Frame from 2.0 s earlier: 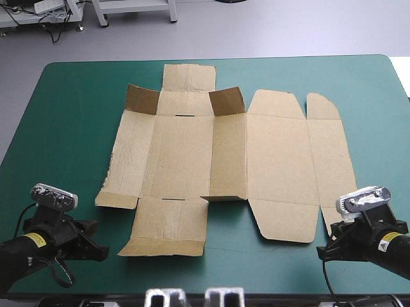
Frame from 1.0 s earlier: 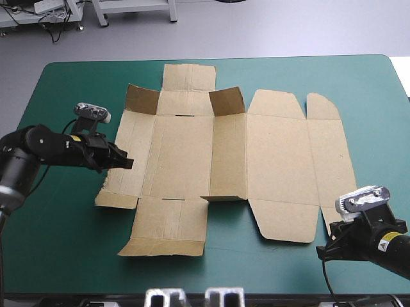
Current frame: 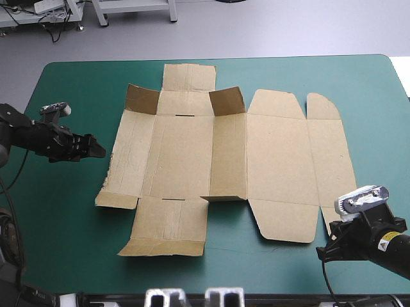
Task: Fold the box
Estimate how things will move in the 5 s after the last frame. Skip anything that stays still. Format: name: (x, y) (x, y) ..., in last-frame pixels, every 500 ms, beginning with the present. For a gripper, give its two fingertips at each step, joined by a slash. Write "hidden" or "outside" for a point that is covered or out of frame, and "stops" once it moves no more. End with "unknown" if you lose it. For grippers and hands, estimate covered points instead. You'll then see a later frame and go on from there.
brown cardboard box: (227, 160) (227, 160) (227, 160) (232, 160) (237, 162) (247, 171) (257, 182) (221, 202) (211, 205) (208, 206) (203, 201)
left gripper: (105, 153)/(89, 160) (111, 159)/(89, 167) (132, 166)/(115, 180) (152, 170)/(134, 182) (152, 173)/(145, 177) (157, 152)/(154, 152) (165, 124)/(163, 123) (181, 123)/(181, 120) (172, 118)/(172, 115) (167, 122)/(167, 118) (163, 117)/(163, 113)
right gripper: (331, 228)/(332, 224) (331, 228)/(332, 224) (329, 228)/(331, 224) (328, 228)/(329, 224) (327, 228)/(329, 224) (330, 213)/(332, 209) (332, 193)/(335, 190) (351, 115)/(353, 111) (330, 78)/(332, 74) (305, 78)/(306, 75) (284, 91)/(286, 88)

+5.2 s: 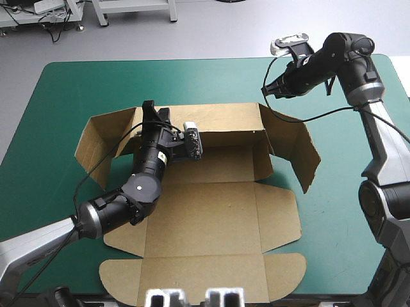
brown cardboard box: (201, 200) (198, 199) (195, 200) (195, 202) (195, 204) (195, 206) (198, 204) (205, 205) (218, 202) (235, 196) (243, 200)
left gripper: (161, 115)/(161, 111) (161, 115)/(161, 111) (160, 116)/(160, 112) (160, 119)/(160, 115) (163, 121)/(163, 117) (166, 124)/(166, 120) (169, 121)/(168, 117) (180, 124)/(179, 118) (204, 131)/(196, 120) (197, 135)/(176, 124) (137, 140)/(109, 131)
right gripper: (276, 95)/(278, 93) (270, 120)/(273, 117) (268, 138)/(272, 132) (260, 154)/(265, 140) (257, 163)/(265, 145) (255, 173)/(265, 151) (254, 167)/(265, 146) (253, 149)/(267, 136) (268, 130)/(275, 128) (284, 120)/(289, 118) (296, 127)/(302, 125)

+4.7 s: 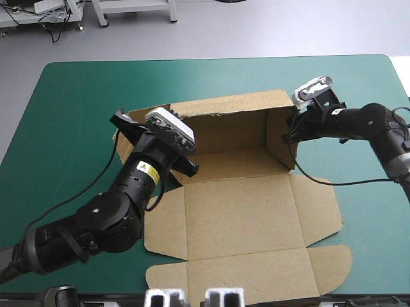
brown cardboard box: (237, 197) (247, 201) (248, 199) (254, 189) (249, 177) (248, 176) (248, 176) (266, 155) (286, 129) (279, 121) (262, 125)
left gripper: (184, 138)/(161, 127) (111, 141)/(81, 133) (101, 146)/(70, 138) (90, 150)/(59, 144) (92, 153)/(62, 146) (96, 155)/(66, 149) (99, 156)/(69, 151) (108, 140)/(89, 130) (132, 130)/(120, 119) (148, 129)/(142, 123) (158, 126)/(157, 123)
right gripper: (287, 122)/(293, 120) (301, 130)/(307, 128) (296, 125)/(302, 124) (284, 119)/(293, 116) (284, 105)/(300, 107) (279, 113)/(297, 114) (277, 122)/(290, 121) (305, 95)/(311, 93) (339, 74)/(344, 72) (340, 65)/(345, 63) (321, 63)/(327, 61)

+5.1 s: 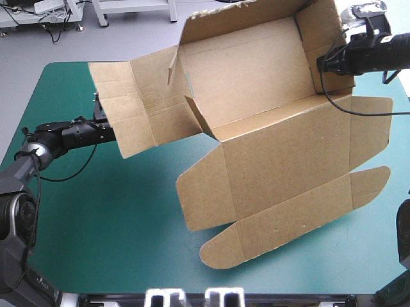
brown cardboard box: (259, 126) (261, 136) (264, 149) (258, 148) (249, 145) (240, 145) (232, 147) (227, 164) (222, 184) (220, 203) (228, 206)
left gripper: (160, 125)/(159, 122) (177, 122)/(176, 120) (181, 117)/(181, 113) (179, 112)/(178, 108) (171, 108)/(171, 104) (165, 108)/(157, 106) (160, 110)/(141, 111) (164, 118)/(145, 119) (170, 127)/(153, 127) (175, 136)/(162, 136) (178, 140)/(172, 140)
right gripper: (318, 64)/(324, 61) (305, 75)/(311, 73) (292, 83)/(297, 80) (282, 84)/(287, 81) (272, 83)/(277, 81) (261, 83)/(266, 80) (249, 84)/(254, 81) (253, 101)/(258, 100) (260, 122)/(265, 121) (267, 142)/(273, 142) (272, 145)/(278, 145)

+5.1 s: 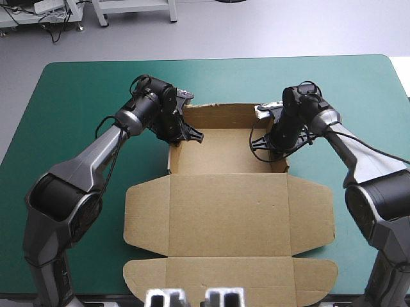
brown cardboard box: (229, 207) (227, 207) (226, 206) (226, 206) (226, 206) (247, 193) (287, 176) (352, 170) (359, 171) stops
left gripper: (179, 141)/(173, 141) (180, 136)/(163, 132) (142, 109)/(120, 102) (112, 167)/(89, 155) (95, 198)/(69, 185) (89, 203)/(62, 191) (86, 202)/(58, 191) (86, 202)/(58, 191) (88, 203)/(60, 192) (92, 199)/(64, 188) (95, 195)/(68, 183)
right gripper: (272, 145)/(278, 145) (270, 141)/(289, 137) (283, 117)/(304, 111) (270, 128)/(291, 123) (265, 140)/(279, 137) (282, 128)/(290, 125) (300, 109)/(306, 107) outside outside outside outside

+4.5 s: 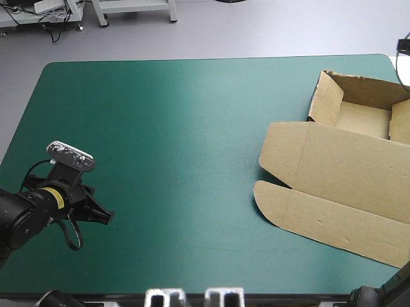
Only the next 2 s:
left gripper: (92, 199)/(64, 188) (95, 195)/(68, 183) (99, 191)/(73, 179) (108, 193)/(95, 184) (107, 205)/(104, 202)
right gripper: outside outside (313, 131)/(333, 123) (329, 195)/(338, 189) (340, 222)/(343, 218)

